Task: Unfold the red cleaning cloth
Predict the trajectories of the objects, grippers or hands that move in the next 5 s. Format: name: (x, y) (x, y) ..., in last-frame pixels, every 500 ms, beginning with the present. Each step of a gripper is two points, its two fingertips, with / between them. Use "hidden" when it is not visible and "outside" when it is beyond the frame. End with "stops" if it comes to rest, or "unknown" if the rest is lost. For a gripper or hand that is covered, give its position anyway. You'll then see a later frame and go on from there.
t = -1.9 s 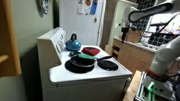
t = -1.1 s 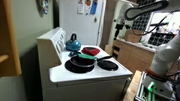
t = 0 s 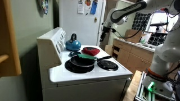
gripper: (102, 41)/(100, 42) (96, 43)/(94, 43) (91, 47)/(87, 47) (88, 47)/(84, 46) (88, 48)/(84, 47) (87, 49)/(86, 49) (87, 48)/(87, 48) (87, 45)/(86, 45) (87, 45)/(87, 45) (87, 45)/(87, 45) (90, 47)/(90, 47)

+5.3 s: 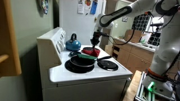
gripper: (94, 48)/(93, 48) (97, 50)/(97, 50) (102, 50)/(102, 50) (105, 49)/(103, 49) (101, 44)/(96, 44) (100, 48)/(95, 47) (102, 51)/(98, 50) (102, 52)/(99, 52) (101, 52)/(98, 51) stops

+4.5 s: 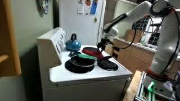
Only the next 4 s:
gripper: (101, 53)/(98, 51) (100, 53)/(98, 52) (99, 53)/(99, 53) (96, 50)/(96, 50) (92, 48)/(92, 48) (92, 48)/(91, 46) (97, 48)/(94, 45) (98, 44)/(95, 42) (100, 38)/(97, 38)

